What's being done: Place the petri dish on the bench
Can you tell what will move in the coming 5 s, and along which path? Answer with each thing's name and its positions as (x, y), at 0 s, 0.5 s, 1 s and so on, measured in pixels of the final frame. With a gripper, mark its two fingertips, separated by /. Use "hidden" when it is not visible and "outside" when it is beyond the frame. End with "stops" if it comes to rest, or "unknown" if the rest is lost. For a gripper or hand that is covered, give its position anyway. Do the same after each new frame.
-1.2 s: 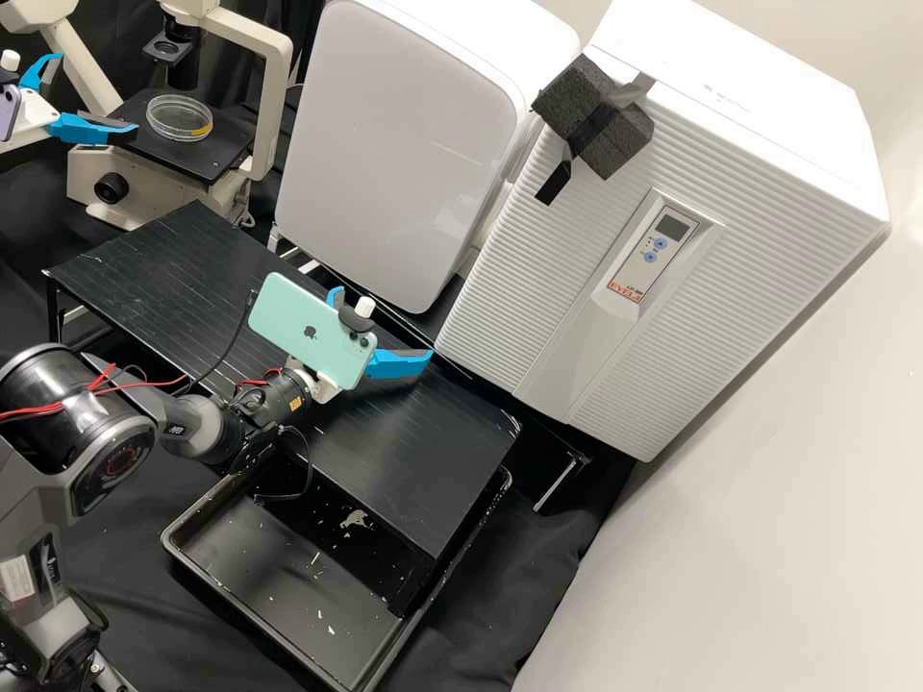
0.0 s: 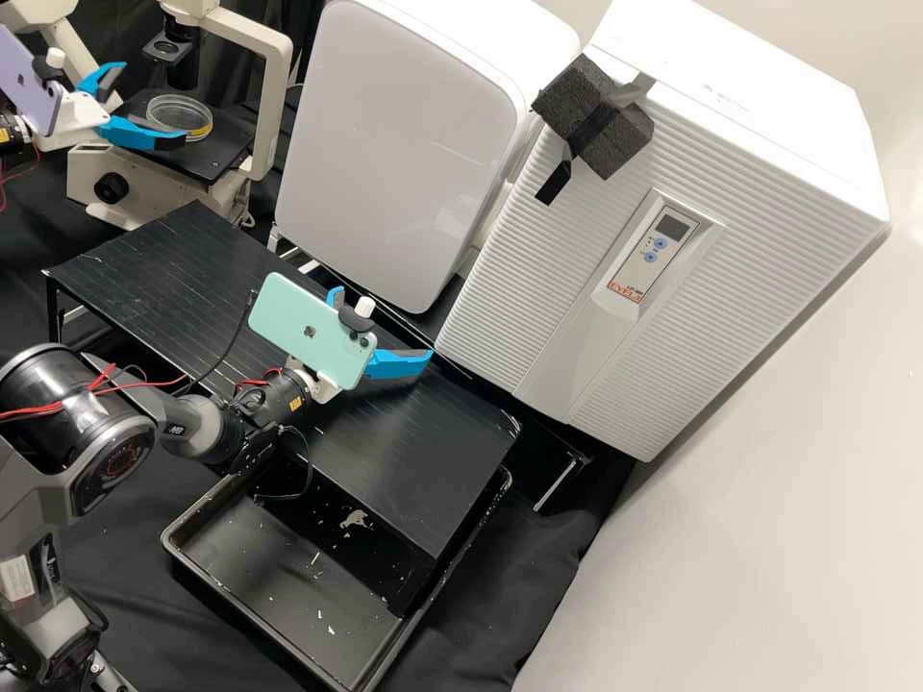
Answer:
clear petri dish: (179, 118) (179, 118) (179, 118) (179, 118) (179, 118) (179, 118) (179, 118) (179, 118) (176, 124) (185, 148) (218, 211)
left gripper: (187, 137)/(125, 65) (196, 147)/(138, 79) (192, 136)/(132, 72) (200, 133)/(138, 76) (203, 135)/(142, 78) (205, 137)/(145, 79) (206, 138)/(150, 81) (204, 137)/(156, 87) (200, 142)/(161, 96) (204, 172)/(180, 117) (224, 240)/(225, 177)

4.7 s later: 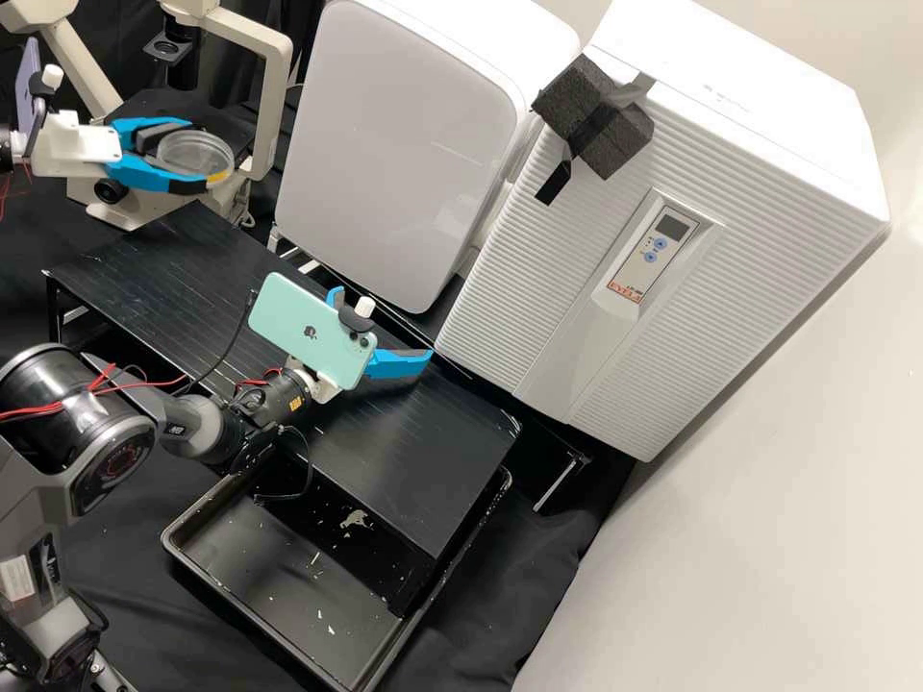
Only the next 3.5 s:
clear petri dish: (195, 156) (233, 248) (247, 320) (269, 327) (277, 329) stops
left gripper: (211, 183)/(193, 125) (232, 278)/(246, 211) (234, 348)/(271, 279) (258, 353)/(291, 288) (267, 354)/(298, 290) (266, 353)/(296, 286) (255, 346)/(285, 270) (247, 340)/(277, 257)

